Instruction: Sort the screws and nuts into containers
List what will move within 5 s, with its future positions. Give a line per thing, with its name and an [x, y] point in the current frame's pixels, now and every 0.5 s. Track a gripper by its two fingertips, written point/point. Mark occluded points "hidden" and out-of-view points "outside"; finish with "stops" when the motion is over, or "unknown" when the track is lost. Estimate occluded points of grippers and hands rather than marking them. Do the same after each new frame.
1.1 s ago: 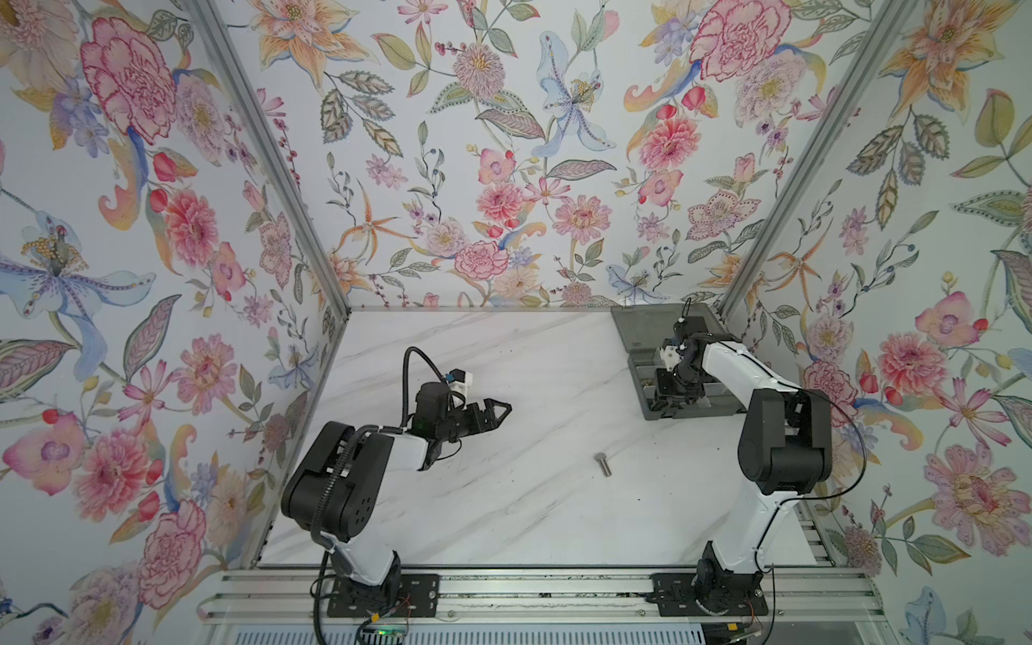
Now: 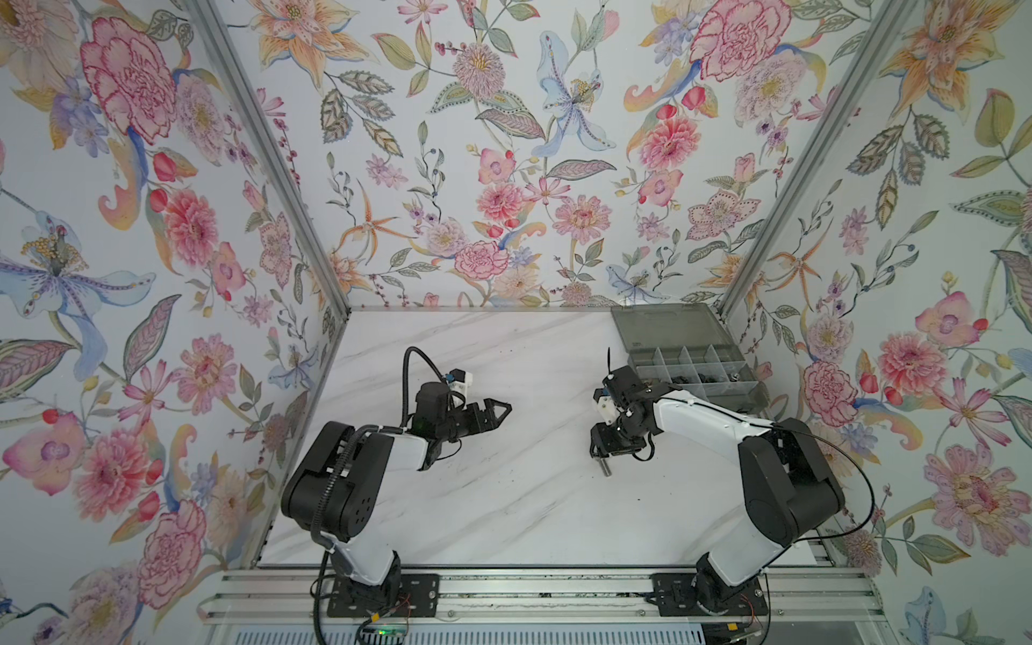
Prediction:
silver bolt: [603, 464] [603, 464] [603, 464] [603, 464] [603, 466] [605, 465] [672, 419] [716, 413] [734, 406] stops
robot's right gripper: [592, 454]/[610, 451] [586, 460]/[605, 457] [586, 460]/[603, 456] [589, 460]/[603, 457] [593, 460]/[601, 457] [594, 458]/[603, 456] [665, 407]/[674, 410] [735, 404]/[742, 412] [742, 395]/[746, 404] stops

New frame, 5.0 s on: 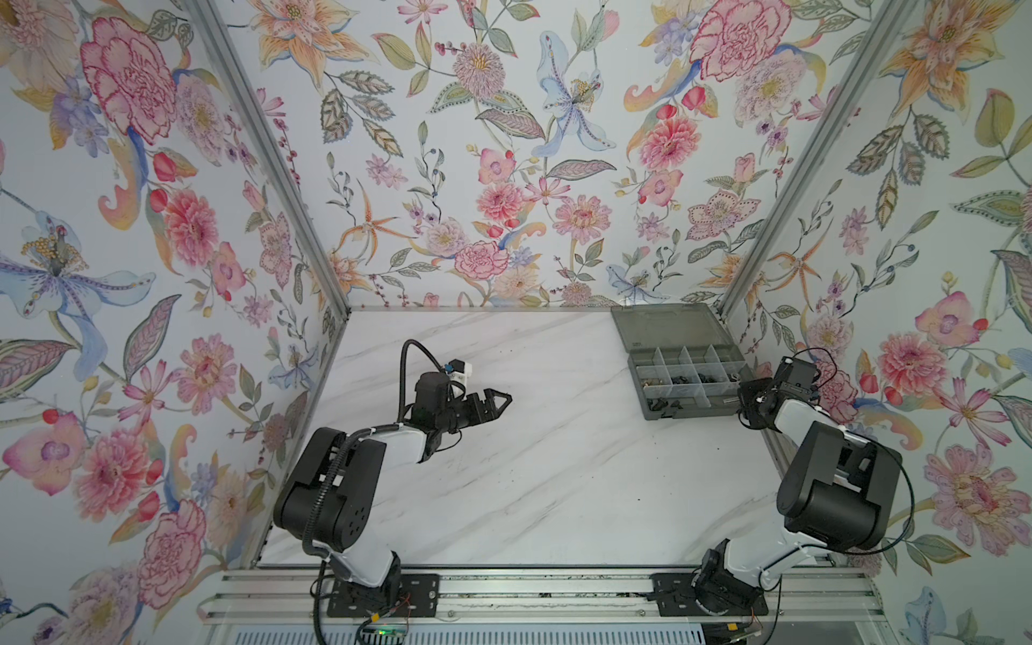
robot's left gripper: [486, 406]/[510, 398] [486, 405]/[510, 398] [486, 405]/[510, 398] [486, 405]/[510, 398] [485, 398]/[510, 391] [473, 391]/[501, 386] [445, 379]/[481, 378] [414, 366]/[457, 370] [381, 376]/[426, 379] [377, 392]/[420, 393] [375, 402]/[417, 402]
robot's right gripper: [743, 393]/[745, 402] [742, 393]/[743, 402] [742, 391]/[744, 402] [741, 389]/[744, 401] [732, 367]/[742, 380] [694, 379]/[728, 387] [673, 407]/[708, 412] [659, 403]/[697, 404] stops

